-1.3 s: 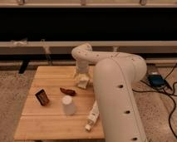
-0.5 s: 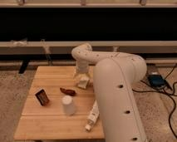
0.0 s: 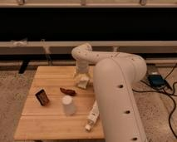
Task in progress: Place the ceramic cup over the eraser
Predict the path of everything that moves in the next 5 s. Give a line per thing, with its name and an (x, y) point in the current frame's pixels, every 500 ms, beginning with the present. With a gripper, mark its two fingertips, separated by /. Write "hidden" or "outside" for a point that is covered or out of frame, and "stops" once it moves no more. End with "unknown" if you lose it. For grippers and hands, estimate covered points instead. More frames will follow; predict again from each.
robot's right gripper: (74, 79)/(90, 78) (74, 79)/(90, 78) (74, 79)/(90, 78) (74, 79)/(90, 78) (74, 79)/(90, 78) (74, 79)/(90, 78) (72, 82)/(89, 81) (67, 93)/(85, 90) (61, 95)/(80, 90) (61, 101)/(79, 95) (61, 107)/(77, 101)

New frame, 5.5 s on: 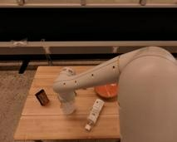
white ceramic cup: (68, 105) (66, 103) (62, 103) (59, 102) (58, 99) (62, 94) (65, 90) (66, 89) stops
dark red pepper: (68, 92) (68, 92) (68, 92) (68, 92) (68, 92) (69, 90) hidden (73, 86) stops
robot's right gripper: (65, 105)/(69, 103) (64, 102)/(65, 101) (60, 99)/(61, 98) (56, 97)/(57, 97) (55, 97)/(56, 96) (60, 99)/(62, 98) (57, 100)/(70, 93) (55, 100)/(73, 90) (53, 97)/(69, 85) (51, 94)/(64, 80) (53, 89)/(64, 76)

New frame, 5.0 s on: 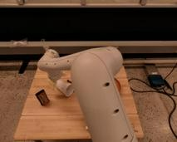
white ceramic cup: (65, 88) (65, 88) hidden hidden hidden (59, 88) (56, 88) (53, 89) (50, 84) (44, 88) (42, 90)
robot's right gripper: (53, 89)/(64, 76) (53, 87)/(64, 75) (54, 88)/(65, 76) (57, 88)/(65, 79) (61, 84)/(62, 83) (57, 83)/(58, 82) (50, 82)/(51, 81) (48, 81)/(48, 81) (43, 76)/(45, 75) (37, 81)/(38, 80) (32, 87)/(33, 86)

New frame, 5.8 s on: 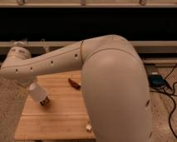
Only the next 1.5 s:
white ceramic cup: (38, 93) (43, 95) (46, 95) (45, 96)
robot's right gripper: (29, 87)/(30, 85) (33, 94)/(40, 85) (34, 96)/(48, 82) (35, 95)/(49, 81)

